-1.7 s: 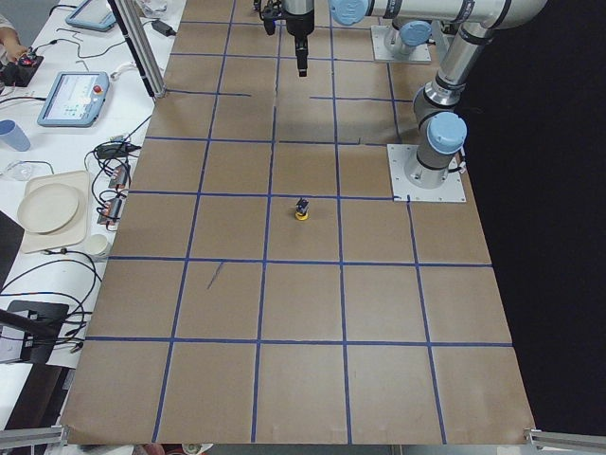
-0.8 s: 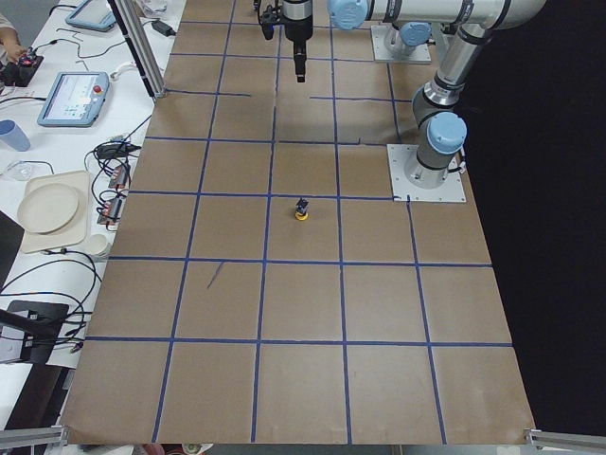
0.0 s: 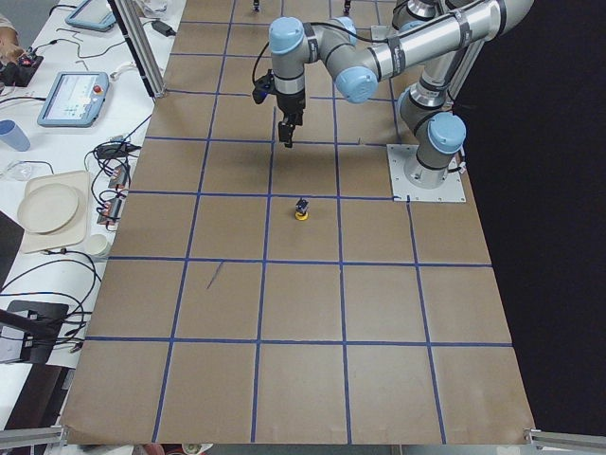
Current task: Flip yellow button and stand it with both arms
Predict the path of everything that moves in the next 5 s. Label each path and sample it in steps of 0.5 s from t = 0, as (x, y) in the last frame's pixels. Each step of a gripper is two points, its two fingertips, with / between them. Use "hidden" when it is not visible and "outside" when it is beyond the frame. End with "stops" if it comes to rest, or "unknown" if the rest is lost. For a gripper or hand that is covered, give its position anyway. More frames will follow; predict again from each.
yellow button with black body: (302, 209) (302, 209) (302, 209) (302, 209) (302, 209) (302, 209) (302, 209) (302, 209) (304, 197) (309, 166) hidden
robot's left gripper: (290, 147)/(299, 127) (289, 193)/(301, 174) (292, 217)/(305, 196) (297, 219)/(309, 198) (299, 218)/(310, 197) (298, 216)/(309, 198) (299, 215)/(308, 198) (300, 213)/(307, 201) (300, 208)/(306, 199) (308, 172)/(313, 162) (307, 120)/(310, 109)

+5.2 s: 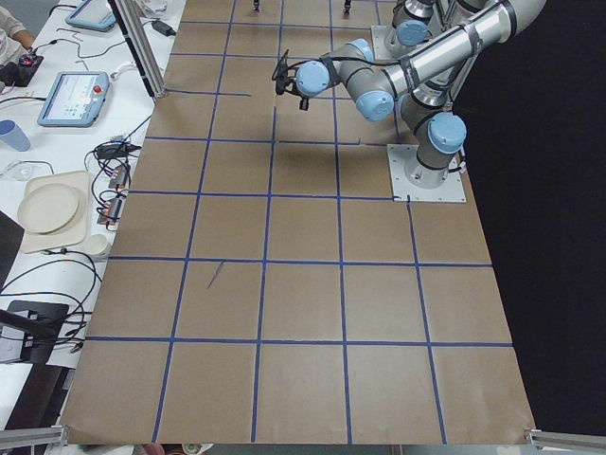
yellow button with black body: hidden (311, 33) (312, 19) (313, 6) hidden hidden hidden hidden hidden hidden hidden
robot's left gripper: (304, 99)/(306, 88) (305, 56)/(306, 44) (311, 29)/(312, 17) (312, 19)/(312, 6) (312, 10)/outside (312, 1)/outside stops

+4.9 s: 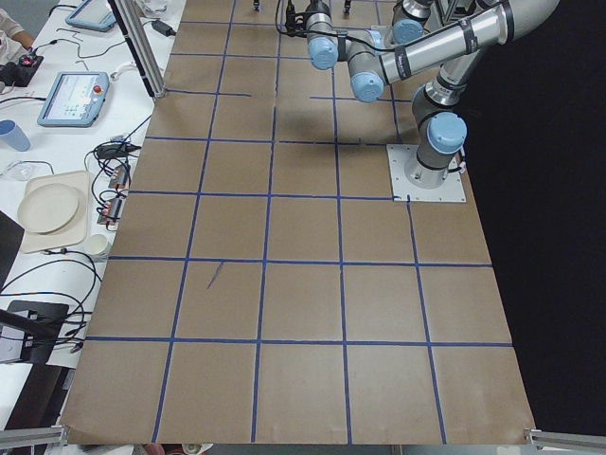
robot's left gripper: (312, 0)/outside (312, 1)/outside (311, 8)/outside (299, 29)/outside (288, 70)/(282, 42) (291, 88)/(284, 68) (296, 89)/(292, 72) (295, 89)/(293, 71) (291, 94)/(291, 74) (287, 94)/(286, 75) (286, 93)/(285, 74)

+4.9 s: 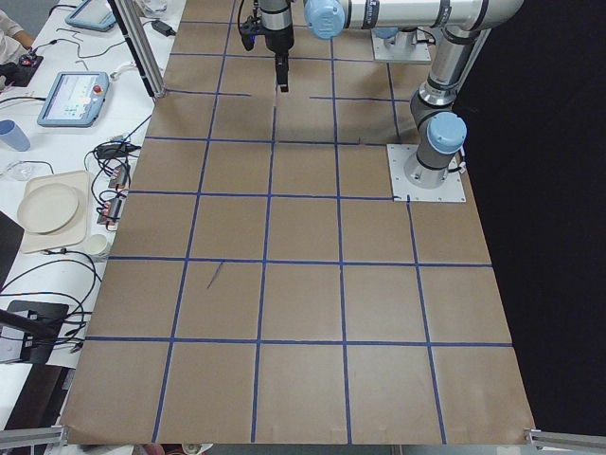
robot's right gripper: outside (294, 1)/outside (293, 3)/(286, 1) (294, 6)/(286, 4) (297, 3)/outside outside outside outside outside outside outside

